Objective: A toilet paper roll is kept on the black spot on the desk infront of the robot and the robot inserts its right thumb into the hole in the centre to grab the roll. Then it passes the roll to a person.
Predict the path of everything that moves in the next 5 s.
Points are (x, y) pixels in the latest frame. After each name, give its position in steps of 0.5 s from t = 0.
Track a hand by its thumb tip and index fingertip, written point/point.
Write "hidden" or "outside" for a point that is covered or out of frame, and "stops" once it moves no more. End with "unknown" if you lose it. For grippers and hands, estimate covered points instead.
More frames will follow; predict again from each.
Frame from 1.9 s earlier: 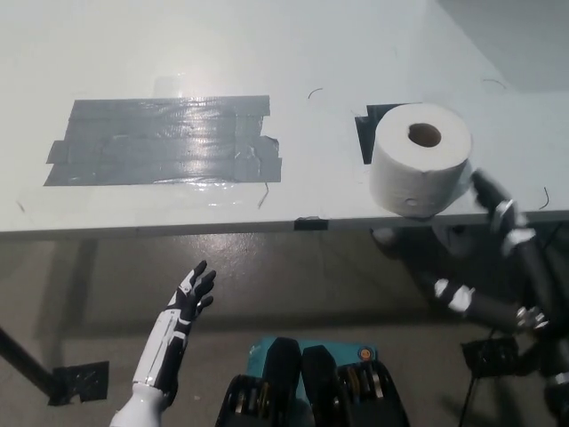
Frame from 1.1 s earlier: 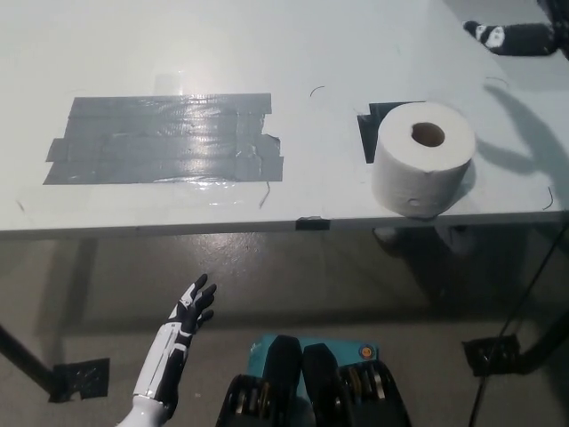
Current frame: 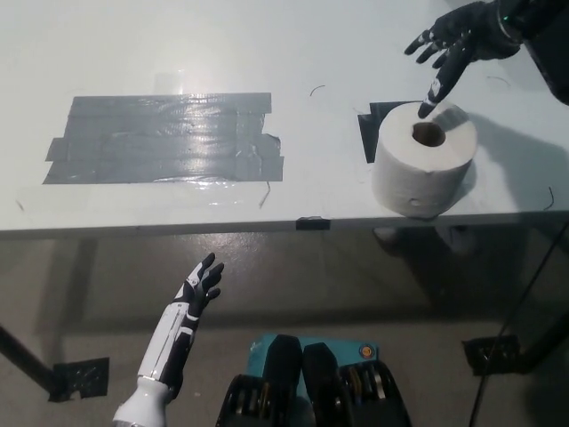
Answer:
left robot hand: (199, 287)/(212, 254) (201, 286)/(215, 254) (201, 286)/(215, 254) (203, 281)/(216, 248) (204, 275)/(218, 242) (204, 270)/(219, 238) (205, 268)/(220, 235) (206, 263)/(220, 230) (206, 261)/(220, 228) (206, 259)/(220, 225) (206, 257)/(220, 223)
right robot hand: (421, 115)/(405, 52) (426, 124)/(409, 60) (436, 126)/(421, 61) (440, 133)/(426, 63) (438, 134)/(425, 60) (437, 135)/(423, 58) (432, 135)/(418, 60) (433, 137)/(415, 62) (430, 147)/(409, 76) (427, 155)/(403, 89) (425, 160)/(402, 108)

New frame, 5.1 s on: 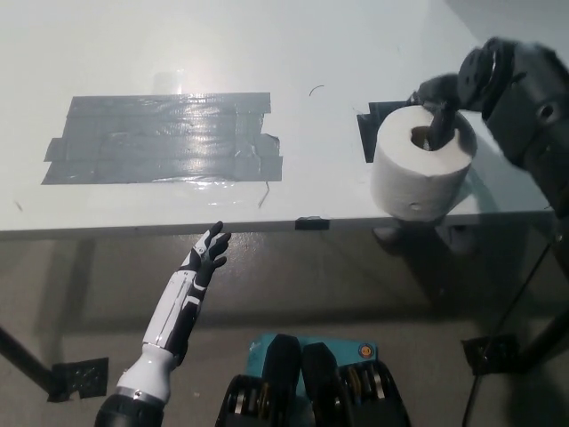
white toilet paper roll: (423, 164) (416, 155) (413, 140) (434, 118) (456, 72) (484, 51) (480, 26) (460, 13) (434, 6) (360, 37) (332, 63)
right robot hand: (424, 161)/(402, 112) (412, 147)/(402, 120) (418, 139)/(416, 111) (438, 122)/(443, 97) (459, 83)/(467, 64) (486, 65)/(491, 47) (483, 41)/(484, 25) (462, 26)/(461, 14) (435, 8)/(436, 2) (370, 37)/(376, 15) (343, 60)/(351, 23)
human hand: outside outside outside outside outside outside outside (286, 82)/(314, 148) (269, 109)/(299, 175) (257, 78)/(286, 152) (261, 51)/(291, 135)

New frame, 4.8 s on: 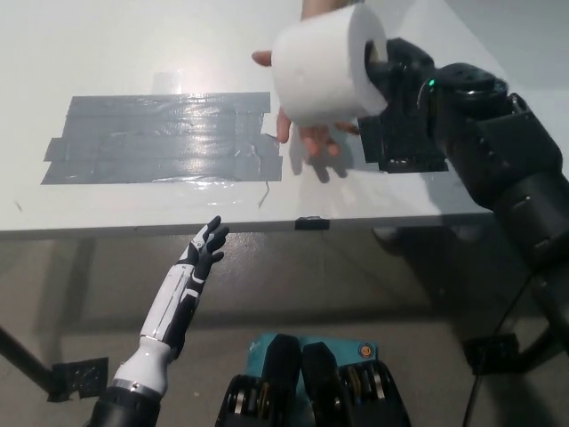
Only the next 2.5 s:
white toilet paper roll: (329, 65) (336, 61) (329, 51) (336, 17) hidden hidden
left robot hand: (204, 250)/(219, 217) (207, 246)/(222, 213) (212, 241)/(227, 208) (216, 240)/(231, 207) (217, 242)/(232, 209) (218, 247)/(233, 216)
right robot hand: (342, 64)/(349, 30) (345, 55)/(356, 12) (336, 37)/(338, 2) outside outside (354, 254)/(342, 169)
human hand: (253, 56)/(283, 141) (273, 44)/(303, 127) (264, 52)/(300, 117) (276, 19)/(306, 70) outside outside

